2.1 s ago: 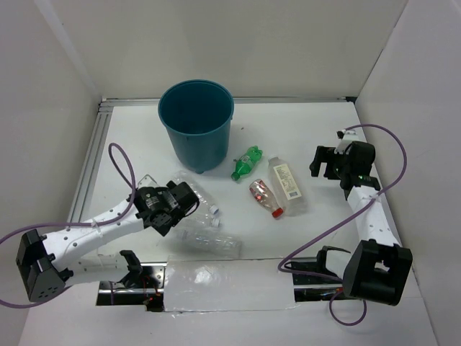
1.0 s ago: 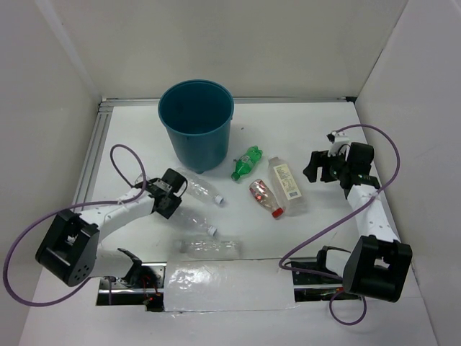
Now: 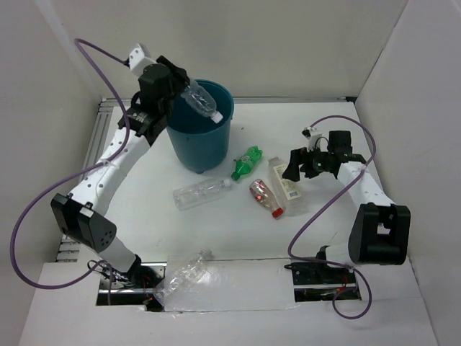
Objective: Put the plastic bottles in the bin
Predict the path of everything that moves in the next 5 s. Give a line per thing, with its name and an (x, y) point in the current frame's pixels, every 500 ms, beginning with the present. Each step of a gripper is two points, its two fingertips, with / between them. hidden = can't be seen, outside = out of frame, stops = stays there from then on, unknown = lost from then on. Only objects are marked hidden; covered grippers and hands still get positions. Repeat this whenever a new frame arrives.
clear bottle with white cap: (200, 99) (189, 114) (194, 122) (192, 125) (194, 127) hidden hidden hidden hidden hidden hidden
clear bottle with white cap: (184, 275) (184, 277) (184, 278) (184, 278) (184, 278) (184, 278) (184, 277) (185, 274) (223, 218) (195, 106) (198, 108)
large square bottle with pale label: (287, 185) (287, 185) (283, 161) (275, 96) (194, 85) (189, 118) (193, 121) stops
robot's left gripper: (172, 78)/(182, 69) (162, 87)/(180, 74) (176, 107)/(205, 109) (216, 206)/(231, 227) (213, 216)/(226, 240) (207, 231)/(218, 254) (208, 245)/(219, 269) (207, 256)/(212, 264) (243, 175)/(252, 183) (164, 50)/(175, 48) (166, 81)/(192, 75)
robot's right gripper: (283, 175)/(300, 170) (278, 180)/(295, 174) (276, 177)/(288, 173) (268, 100)/(281, 87) (190, 91)/(196, 74) (224, 84)/(236, 69) (278, 116)/(293, 107) (282, 140)/(295, 131) (289, 165)/(301, 158) (286, 182)/(300, 173) (267, 196)/(279, 186)

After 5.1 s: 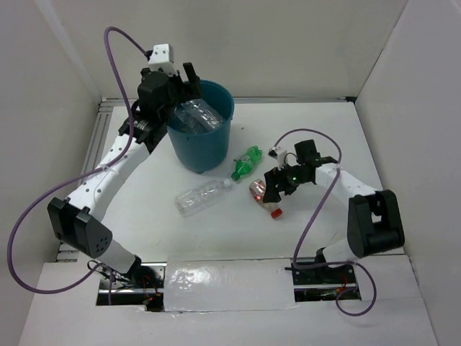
clear bottle with white cap: (202, 197) (202, 197) (202, 197) (202, 197) (202, 197) (211, 157) (199, 109) (198, 105) (199, 107) stops
clear bottle with white cap: (200, 113) (204, 108) (204, 107) (207, 105) stops
small bottle with red cap: (265, 197) (263, 192) (257, 77) (189, 109) hidden hidden hidden hidden hidden hidden hidden
green bottle: (247, 162) (247, 162) (247, 162) (247, 162) (247, 162) (247, 162) (247, 162) (244, 164) (255, 135) (262, 95) (211, 83)
robot's left gripper: (172, 80)/(198, 77) (194, 154)/(216, 169) (199, 178)/(215, 196) (196, 182)/(211, 199) (197, 187)/(209, 200) (204, 126)/(221, 138) (188, 101)/(206, 100) (171, 90)/(197, 88) (154, 146)/(179, 146) (168, 190)/(190, 188) (169, 194)/(191, 192)
robot's right gripper: (263, 201)/(276, 191) (261, 192)/(267, 188) (254, 77)/(260, 68) (189, 105)/(195, 93) (223, 91)/(234, 78) (263, 133)/(275, 123) (256, 143)/(271, 138) (241, 156)/(259, 159) (239, 159)/(250, 161) (260, 78)/(272, 76) (202, 85)/(213, 79)

